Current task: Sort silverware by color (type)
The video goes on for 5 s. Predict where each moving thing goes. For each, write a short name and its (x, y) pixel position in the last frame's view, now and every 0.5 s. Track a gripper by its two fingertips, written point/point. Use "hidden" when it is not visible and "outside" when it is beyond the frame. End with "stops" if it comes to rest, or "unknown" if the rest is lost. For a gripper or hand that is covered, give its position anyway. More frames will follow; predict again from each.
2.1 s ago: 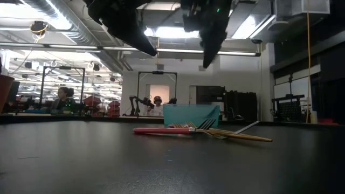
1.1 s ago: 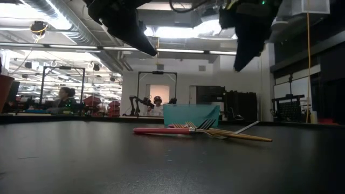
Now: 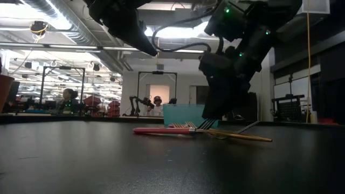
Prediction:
gold fork: (222, 131) (222, 131) (222, 131) (222, 131) (226, 131) (231, 131) (245, 115) (276, 63) (311, 37) hidden hidden
pink-handled fork: (191, 127) (191, 127) (191, 127) (191, 127) (190, 127) (183, 126) stops
right gripper: (204, 118)/(217, 120) (203, 119)/(215, 122) (203, 120)/(213, 124) (203, 125)/(212, 128) (204, 129)/(211, 131) (208, 130)/(210, 131) (218, 117)/(221, 119) (243, 72)/(247, 74) (297, 40)/(301, 41) outside outside

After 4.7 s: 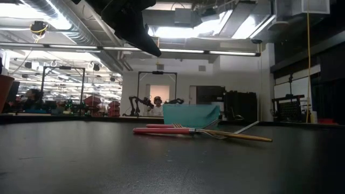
left gripper: (158, 56)/(161, 54) (158, 56)/(161, 54) (159, 56)/(161, 54) (159, 56)/(161, 54) (161, 53)/(163, 51) (168, 48)/(170, 46) (180, 66)/(182, 64) (185, 87)/(188, 86) (181, 115)/(184, 112) (178, 124)/(183, 121) (176, 131)/(182, 128)
right gripper: outside outside outside outside outside outside outside outside (297, 36)/(299, 37) (274, 39)/(276, 41) (271, 38)/(273, 40)

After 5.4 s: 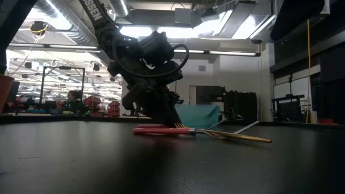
pink-handled fork: (181, 126) (177, 123) (169, 102) (127, 74) (65, 50) (16, 31) hidden hidden hidden hidden hidden
left gripper: (178, 130)/(181, 129) (177, 127)/(179, 126) (172, 105)/(174, 103) outside outside outside outside outside outside outside outside
right gripper: (270, 38)/(273, 40) (269, 37)/(272, 39) (263, 40)/(265, 41) (248, 43)/(251, 45) (231, 46)/(234, 47) (217, 48)/(220, 50) stops

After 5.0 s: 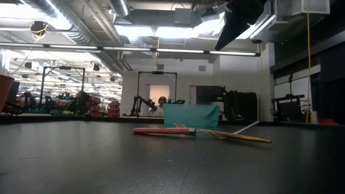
gold fork: (224, 135) (224, 135) (224, 135) (224, 135) (224, 135) (224, 135) (224, 135) (224, 135) (224, 135) (230, 128) (240, 108)
left gripper: outside outside outside (26, 14)/(31, 13) (43, 20)/(48, 19) (45, 21)/(50, 20) (43, 21)/(48, 20) (43, 20)/(48, 19) (43, 20)/(48, 19) (52, 20)/(56, 19) (71, 20)/(76, 19)
right gripper: (215, 48)/(218, 51) (215, 48)/(218, 51) (215, 51)/(219, 53) (209, 64)/(214, 67) (197, 86)/(205, 90) (195, 106)/(204, 110) (194, 122)/(204, 125) (194, 130)/(203, 133) (195, 133)/(202, 135) (199, 127)/(205, 128) (207, 110)/(214, 111)

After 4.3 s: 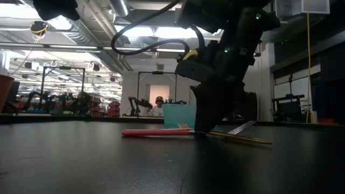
gold fork: (225, 135) (236, 116) (247, 97) (291, 38) (333, 43) hidden hidden hidden hidden hidden hidden
left gripper: (44, 20)/(49, 19) (63, 20)/(68, 19) (83, 20)/(87, 18) (103, 40)/(107, 37) (120, 57)/(125, 52) (129, 53)/(136, 48) (152, 35)/(158, 28) (173, 41)/(180, 32) (193, 47)/(202, 36) (205, 67)/(215, 58) (208, 94)/(220, 90)
right gripper: (196, 134)/(201, 135) (204, 117)/(210, 118) (212, 100)/(219, 101) (261, 49)/(266, 51) (333, 43)/(339, 44) outside outside outside outside outside outside

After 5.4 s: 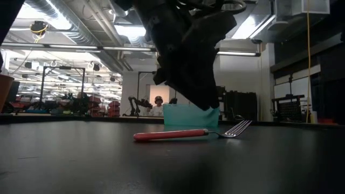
pink-handled fork: (192, 133) (192, 133) (192, 133) (192, 133) (192, 133) (191, 133) (190, 130) (188, 124) (178, 92) (171, 126) (176, 129)
left gripper: (205, 110)/(217, 107) (204, 123)/(216, 120) (204, 128)/(215, 126) (204, 134)/(215, 132) (204, 136)/(215, 135) (204, 136)/(213, 134) (204, 133)/(210, 131) (203, 127)/(208, 125) (190, 96)/(195, 94) (177, 51)/(181, 48) (170, 80)/(174, 79)
right gripper: outside outside outside outside outside outside outside outside (312, 33)/(315, 36) (301, 32)/(304, 34) (294, 31)/(296, 33)

